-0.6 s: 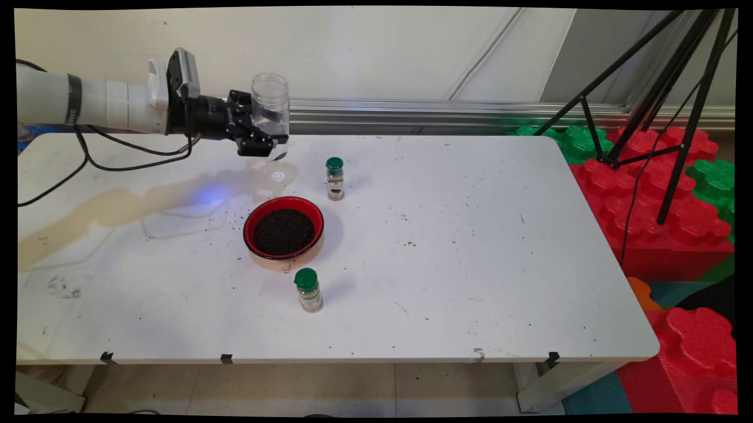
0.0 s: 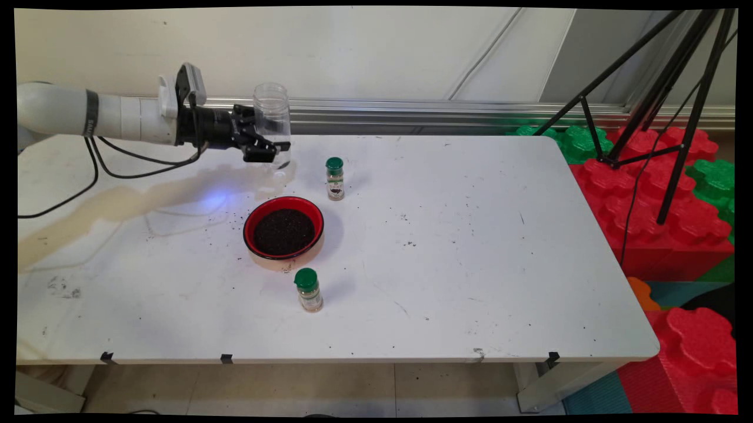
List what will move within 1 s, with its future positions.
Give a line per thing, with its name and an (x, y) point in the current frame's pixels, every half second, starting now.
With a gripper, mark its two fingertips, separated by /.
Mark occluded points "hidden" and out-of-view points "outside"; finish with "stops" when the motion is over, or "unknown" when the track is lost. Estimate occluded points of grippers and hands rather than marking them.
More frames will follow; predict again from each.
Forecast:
clear plastic jar: (273, 125) (275, 136) (278, 146)
robot gripper: (289, 146)/(285, 123) (293, 155)/(288, 133) (295, 162)/(289, 141)

